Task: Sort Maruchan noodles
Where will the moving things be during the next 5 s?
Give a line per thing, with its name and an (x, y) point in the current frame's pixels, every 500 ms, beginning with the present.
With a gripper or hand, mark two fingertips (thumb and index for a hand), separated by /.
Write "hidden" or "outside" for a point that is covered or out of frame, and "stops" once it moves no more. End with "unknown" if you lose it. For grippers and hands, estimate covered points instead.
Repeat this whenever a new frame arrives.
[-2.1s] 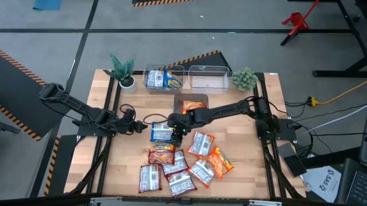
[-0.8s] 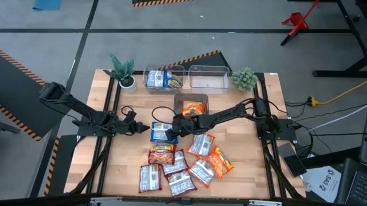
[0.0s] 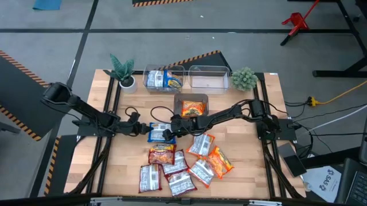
blue noodle packet: (162, 133) (163, 134) (163, 134) (164, 127) (165, 106) (159, 78) (156, 72) (157, 77) stops
robot's right gripper: (163, 136)/(171, 133) (165, 135)/(170, 132) (168, 134)/(168, 134) (167, 131)/(167, 131) (168, 105)/(168, 105) (163, 74)/(163, 74) (158, 71)/(158, 71) (159, 79)/(160, 79) (159, 71)/(163, 69) (178, 85)/(182, 81) (182, 125)/(183, 117)

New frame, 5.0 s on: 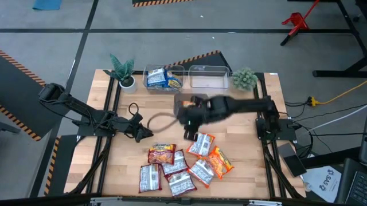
dark red noodle packet with yellow label: (162, 154) (162, 154) (162, 154) (162, 155) (163, 156) (162, 155) (163, 154) (164, 150) (170, 138) (183, 108) (196, 78)
dark red noodle packet: (174, 163) (174, 163) (175, 164) (175, 164) (175, 165) (175, 163) (175, 159) (175, 157) stops
robot's left gripper: (153, 133)/(154, 136) (153, 137)/(153, 140) (155, 141)/(156, 144) (158, 146)/(159, 150) (158, 146)/(159, 149) (158, 145)/(159, 149) (158, 145)/(160, 148) (161, 144)/(162, 146) (161, 131)/(162, 132) (159, 120)/(160, 121) (159, 116)/(159, 117)
robot's right gripper: (184, 124)/(185, 115) (167, 153)/(167, 144) (167, 158)/(166, 148) (165, 163)/(164, 150) (165, 165)/(163, 152) (165, 164)/(163, 151) (165, 154)/(164, 143) (166, 148)/(165, 142) (170, 142)/(170, 137) (181, 111)/(181, 105) (196, 73)/(197, 68)

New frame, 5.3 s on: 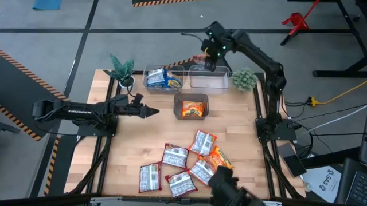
dark red noodle packet with yellow label: (204, 60) (204, 71) (203, 76) (203, 81) stops
human hand: outside (236, 197)/(234, 186) (227, 195)/(226, 183) (225, 194)/(224, 181) (225, 194)/(224, 181) outside outside outside outside outside outside
robot's left gripper: (159, 111)/(160, 111) (157, 104)/(159, 104) (156, 103)/(158, 103) (156, 102)/(158, 102) (156, 102)/(158, 102) (158, 114)/(158, 115) (157, 124)/(157, 127) (161, 134)/(161, 138) (168, 143)/(168, 147) (171, 150)/(171, 154) (171, 147)/(171, 152)
robot's right gripper: (205, 63)/(207, 58) (206, 72)/(207, 68) (204, 78)/(204, 74) (204, 81)/(204, 76) (205, 82)/(205, 71) (199, 100)/(199, 91) (178, 147)/(176, 135) (175, 169)/(174, 156) (173, 169)/(174, 157) (173, 168)/(174, 156) (176, 166)/(177, 155)

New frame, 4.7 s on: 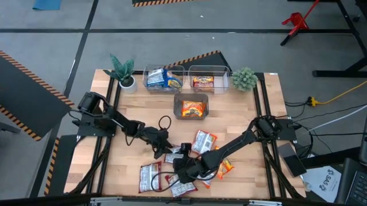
dark red noodle packet: (177, 155) (177, 154) (179, 152) (181, 149) (182, 156) (189, 129) (205, 77) (219, 73) (222, 76) (221, 78) (221, 79)
robot's left gripper: (171, 148)/(172, 152) (171, 147)/(171, 151) (170, 148)/(171, 152) (171, 149)/(171, 153) (174, 139)/(174, 141) (170, 123)/(170, 125) (169, 119)/(169, 122) (169, 103)/(170, 105) (168, 101)/(169, 102) (168, 103)/(169, 105) (166, 120)/(164, 122)
robot's right gripper: (175, 166)/(176, 154) (177, 169)/(177, 157) (179, 162)/(180, 151) (183, 155)/(183, 148) (183, 156)/(183, 153) (190, 132)/(190, 128) (206, 74)/(207, 72) (218, 72)/(220, 72) (222, 73)/(226, 73) (218, 69)/(224, 69) (206, 104)/(209, 99)

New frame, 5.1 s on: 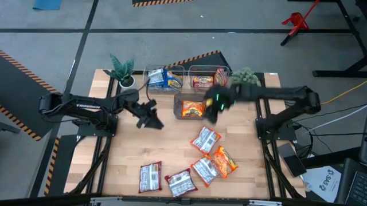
orange noodle packet: (223, 162) (223, 162) (223, 161) (222, 156) (219, 148) (213, 143) (206, 137) (193, 112) (186, 96) (186, 93) (187, 97)
robot's left gripper: (163, 127)/(161, 129) (161, 141)/(160, 145) (164, 137)/(164, 141) (164, 136)/(164, 139) (164, 136)/(164, 140) (164, 135)/(164, 139) (165, 132)/(165, 136) (165, 130)/(165, 133) (166, 121)/(167, 124) (166, 116)/(167, 119) (166, 115)/(168, 118)
robot's right gripper: (203, 117)/(206, 111) (214, 161)/(219, 153) (226, 178)/(228, 169) (223, 177)/(225, 168) (223, 163)/(224, 159) (221, 161)/(221, 161) (209, 134)/(209, 134) (202, 102)/(202, 102) (193, 88)/(193, 88) stops

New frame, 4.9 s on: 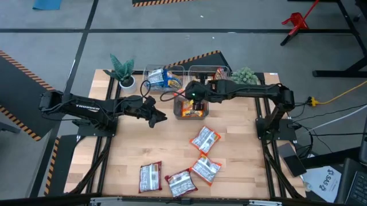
orange noodle packet: (187, 96) (187, 101) (188, 103) (189, 105) (193, 107) stops
robot's right gripper: (193, 89)/(193, 89) (192, 94)/(192, 94) (193, 97)/(193, 97) (199, 98)/(199, 98) (202, 116)/(202, 115) (202, 118)/(202, 111) (190, 104)/(190, 103) (196, 111)/(196, 111) (193, 105)/(194, 105) stops

